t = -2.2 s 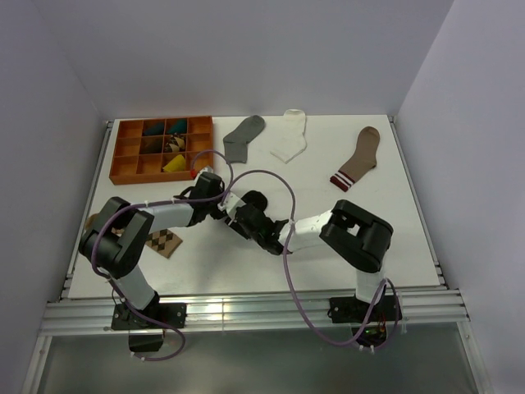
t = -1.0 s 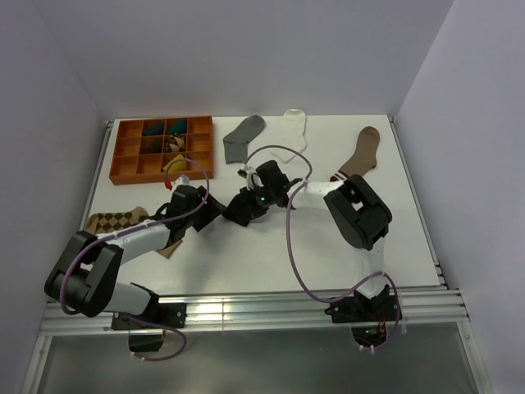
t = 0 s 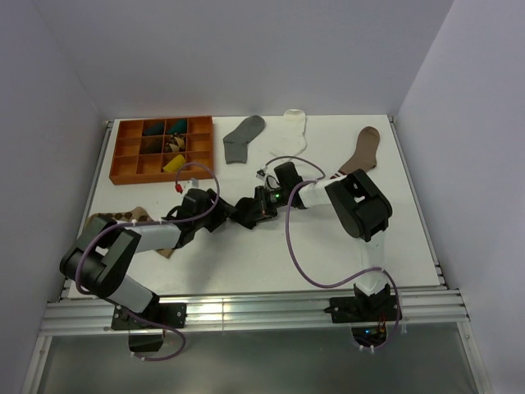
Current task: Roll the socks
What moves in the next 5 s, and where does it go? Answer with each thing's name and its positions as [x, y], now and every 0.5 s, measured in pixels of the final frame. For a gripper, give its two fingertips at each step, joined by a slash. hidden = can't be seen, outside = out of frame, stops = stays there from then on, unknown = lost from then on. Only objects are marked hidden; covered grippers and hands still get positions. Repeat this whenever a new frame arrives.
robot's left gripper: [225, 218]/[235, 209] [231, 215]/[237, 209] [236, 213]/[237, 212] [236, 212]/[237, 212] [236, 213]/[237, 212] [235, 212]/[236, 211] [223, 212]/[238, 203] [214, 218]/[227, 208] [223, 219]/[234, 210] [230, 216]/[233, 212] [233, 213]/[233, 213]
robot's right gripper: [245, 223]/[246, 223] [245, 223]/[246, 223] [249, 218]/[256, 217] [246, 218]/[257, 209] [242, 229]/[251, 218] [248, 223]/[249, 221] [246, 222]/[246, 222] [245, 225]/[245, 225] [245, 225]/[245, 225] [244, 225]/[244, 225] [245, 218]/[254, 214]

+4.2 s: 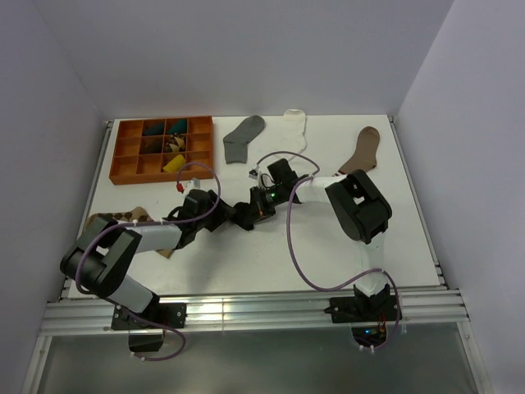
robot's left gripper: [225, 218]/[235, 210] [233, 213]/[233, 213] [232, 213]/[232, 212] [232, 213]/[232, 213] [232, 213]/[232, 213] [224, 217]/[236, 210] [221, 219]/[233, 210] [225, 219]/[236, 211] [233, 214]/[237, 211] stops
robot's right gripper: [245, 225]/[245, 225] [244, 223]/[248, 222] [241, 220]/[251, 212] [239, 225]/[248, 214] [242, 224]/[243, 222] [245, 220]/[245, 220] [246, 220]/[246, 220] [245, 222]/[245, 222] [246, 220]/[246, 220] [243, 217]/[252, 212] [241, 225]/[250, 215]

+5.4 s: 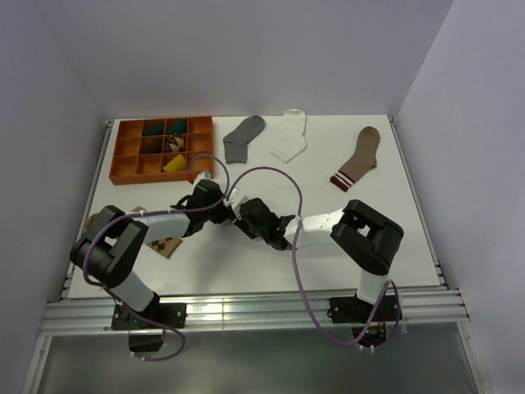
black sock: [237, 213] [236, 212] [237, 211] [236, 213] [237, 216] [238, 217] [240, 217] [241, 216] [241, 213] [241, 210] [226, 203]
robot's left gripper: [235, 212]/[238, 210] [225, 216]/[237, 207] [217, 219]/[230, 209] [222, 218]/[234, 209] [227, 215]/[238, 205] [231, 213]/[242, 203] [232, 214]/[244, 204] [234, 211]/[246, 201] [240, 207]/[245, 203] [239, 204]/[245, 201] [224, 200]/[230, 197]
robot's right gripper: [244, 225]/[250, 218] [246, 219]/[246, 219] [241, 220]/[241, 220] [239, 221]/[239, 221] [240, 222]/[240, 222] [241, 221]/[241, 221] [242, 220]/[242, 220] [243, 218]/[243, 218] [244, 216]/[246, 218] [270, 197]/[283, 200] [295, 192]/[310, 193]

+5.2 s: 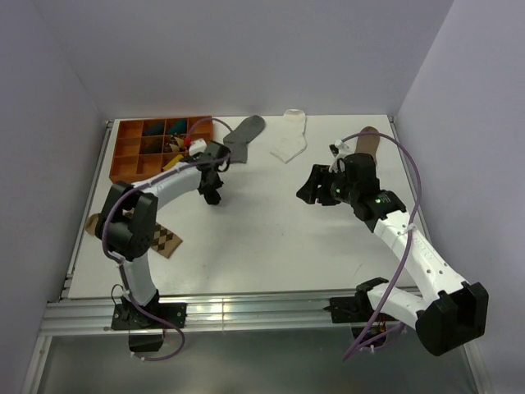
black sock: [212, 196] [164, 151] [152, 159] [139, 156] [128, 151] [127, 147] [129, 148] [130, 149] stops
robot's left gripper: [205, 189]/[211, 186] [154, 145]/[160, 140] [145, 155]/[150, 150] [133, 154]/[138, 149] [119, 148]/[123, 143] [119, 143]/[123, 138] [119, 138]/[123, 133] [124, 147]/[129, 143] [126, 152]/[130, 148] [127, 154]/[131, 150] [124, 159]/[136, 149]

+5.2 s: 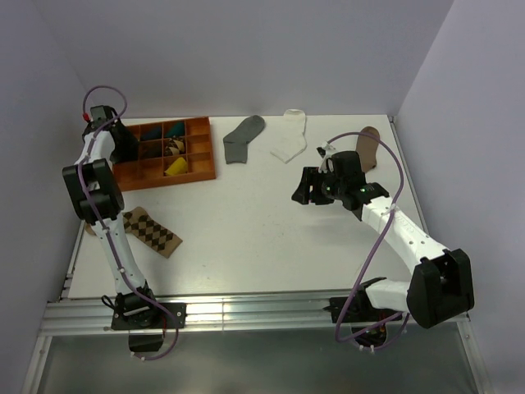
white sock: [290, 136] [290, 136] [290, 136] [290, 136] [290, 136] [290, 136] [290, 136] [290, 138] [290, 146] [284, 192] [276, 204]
robot's left gripper: [122, 160]/[136, 148] [115, 152]/[127, 142] [118, 142]/[124, 137] [124, 149]/[127, 146] [119, 148]/[130, 138] [97, 119]/[118, 99] [129, 181]/[154, 166] [136, 191]/[162, 178] [137, 190]/[163, 177] [135, 187]/[161, 174] [144, 185]/[169, 172]
robot's right gripper: [293, 197]/[308, 197] [293, 197]/[308, 196] [293, 198]/[308, 198] [293, 199]/[308, 198] [294, 198]/[309, 197] [293, 160]/[313, 159] [276, 133]/[294, 133] [274, 150]/[291, 150] [274, 162]/[289, 166] [260, 206]/[277, 210] [253, 222]/[270, 217]

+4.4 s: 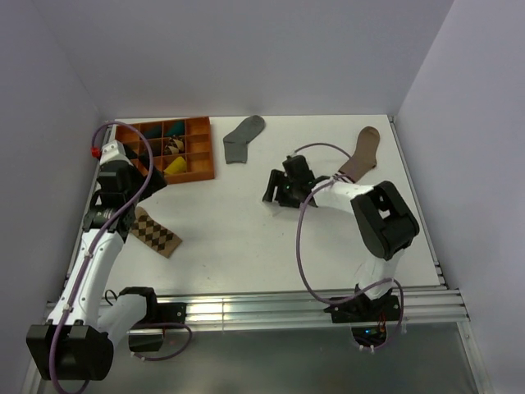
white sock: [285, 190] [277, 204] [275, 204] [273, 202] [270, 202] [267, 201] [266, 202] [264, 205] stops
robot's left gripper: [135, 188]/[161, 174] [143, 185]/[168, 172] [148, 185]/[172, 174] [147, 186]/[171, 174] [148, 187]/[172, 175] [149, 188]/[173, 175] [174, 202]/[194, 190] [212, 219]/[230, 210] [228, 225]/[243, 216] [235, 224]/[247, 216] [241, 223]/[243, 222]
robot's right gripper: [264, 200]/[281, 205] [253, 223]/[271, 220] [257, 229]/[267, 222] [257, 238]/[265, 230] [252, 236]/[258, 230] [251, 233]/[252, 233] [246, 233]/[247, 233] [249, 231]/[249, 231] stops

